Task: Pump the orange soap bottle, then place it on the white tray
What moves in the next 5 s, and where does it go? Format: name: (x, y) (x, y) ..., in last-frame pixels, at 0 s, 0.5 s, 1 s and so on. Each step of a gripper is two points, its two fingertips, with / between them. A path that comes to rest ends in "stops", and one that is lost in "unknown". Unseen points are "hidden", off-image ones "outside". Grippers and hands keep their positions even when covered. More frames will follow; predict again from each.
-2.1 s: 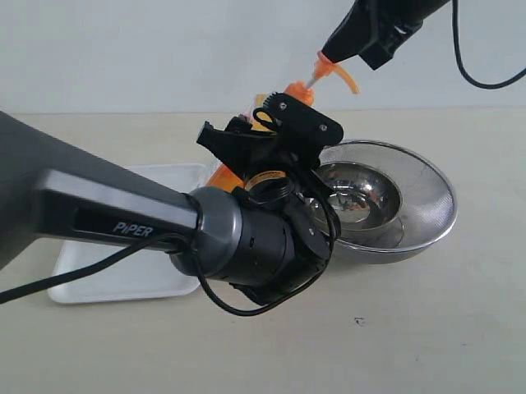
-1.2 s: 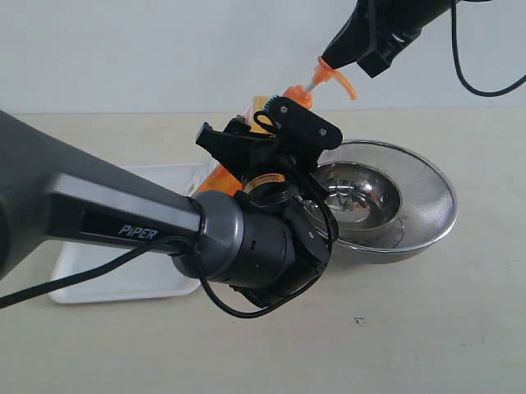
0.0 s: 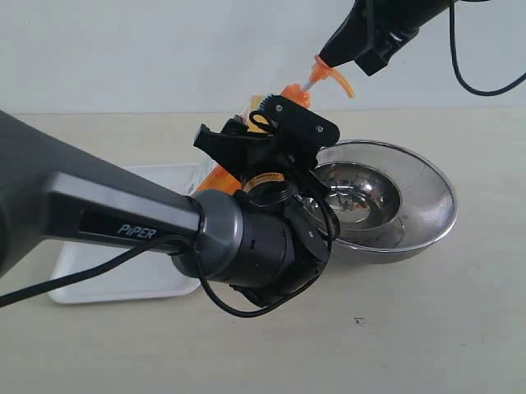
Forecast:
orange soap pump bottle: (249, 158) (249, 157) (250, 155) (250, 154) (249, 154) (248, 155) (248, 155) (248, 155) (251, 156) (273, 148) (273, 148)
robot's left gripper: (240, 120)/(287, 142) (238, 121)/(287, 140) (233, 120)/(285, 134) (232, 120)/(284, 134) (229, 120)/(280, 134) (229, 120)/(280, 134) (229, 120)/(280, 134) (229, 121)/(281, 135) (231, 121)/(282, 136) (250, 111)/(304, 124) (251, 111)/(304, 124)
robot's right gripper: (320, 72)/(320, 72) (318, 70)/(318, 70) (305, 68)/(305, 68) (302, 67)/(302, 67) (293, 75)/(293, 75) (292, 76)/(292, 76) (290, 79)/(290, 79) (290, 79)/(290, 79) (295, 77)/(295, 77) (303, 94)/(303, 94) outside

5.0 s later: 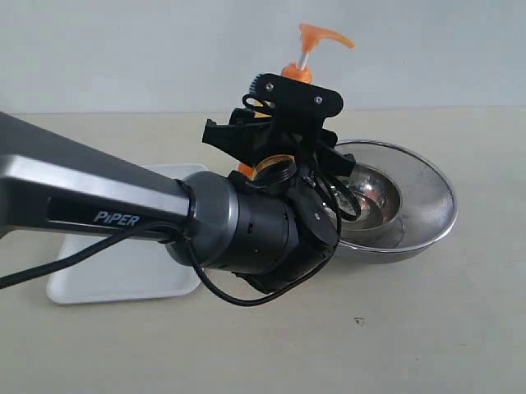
orange soap pump bottle: (273, 148) (273, 148) (273, 148) (273, 148) (273, 148) (273, 148) (282, 148) (282, 137) (254, 100) (215, 88) (152, 86)
metal mesh strainer: (373, 200) (373, 200) (373, 200) (373, 200) (373, 200) (373, 200) (383, 201) stops
small steel bowl: (350, 199) (350, 199) (350, 199) (350, 199) (350, 199) (350, 199) (360, 200) stops
robot's left gripper: (251, 111)/(304, 124) (251, 111)/(304, 124) (251, 111)/(304, 124) (251, 111)/(304, 124) (251, 111)/(304, 124) (251, 111)/(304, 124) (264, 113)/(317, 128) (273, 103)/(326, 121) (221, 61)/(279, 76) (204, 3)/(265, 22) (120, 5)/(176, 30)

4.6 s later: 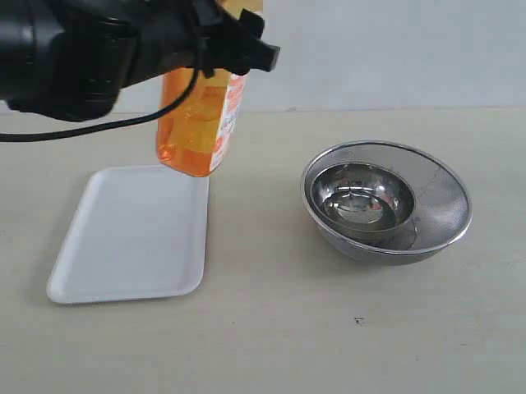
orange soap pump bottle: (207, 85) (138, 86) (84, 88) (90, 99) (107, 123) (128, 141) (127, 140) (125, 141) (125, 144) (125, 144) (129, 148)
robot's left gripper: (192, 9)/(250, 30) (112, 29)/(164, 53) (83, 29)/(133, 62) (65, 34)/(122, 44) (90, 65)/(142, 68) (109, 102)/(157, 108) (105, 97)/(153, 106) (105, 99)/(154, 109) (105, 101)/(154, 111) (107, 102)/(155, 112) (103, 95)/(165, 106)

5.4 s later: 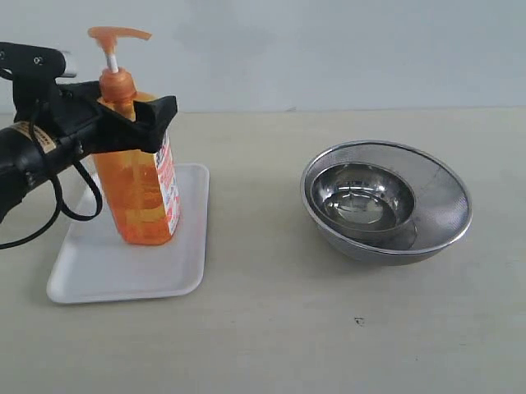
robot's left gripper: (107, 86)/(174, 101) (91, 68)/(162, 95) (19, 22)/(107, 52) (8, 77)/(94, 106) outside/(73, 125) outside/(72, 135) outside/(66, 133) (28, 103)/(32, 104) (45, 143)/(49, 145) (59, 161)/(62, 162) (84, 164)/(87, 166)
robot's right gripper: outside outside outside (419, 31)/(419, 31) (295, 82)/(295, 82) (296, 100)/(296, 100) (298, 80)/(298, 80) (269, 99)/(269, 99) (227, 95)/(227, 95) (190, 124)/(190, 124) (188, 122)/(188, 122)

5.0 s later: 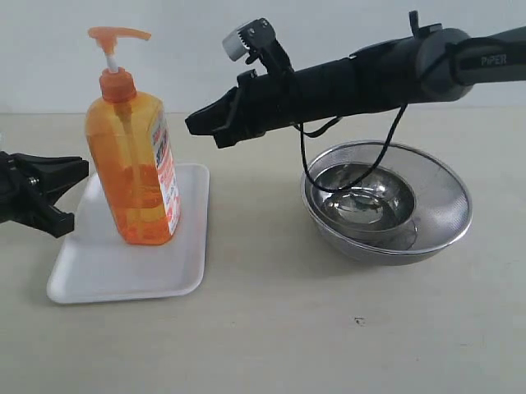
robot's left gripper: (83, 164)/(86, 165) (82, 148)/(85, 150) (89, 148)/(92, 150) (89, 156)/(91, 157) (58, 130)/(61, 132) (18, 53)/(21, 55) outside outside outside stops
robot's right gripper: (189, 125)/(189, 125) (180, 111)/(180, 111) (165, 123)/(165, 123) (169, 129)/(169, 129) (227, 94)/(227, 94) (249, 57)/(249, 57) outside outside outside outside outside

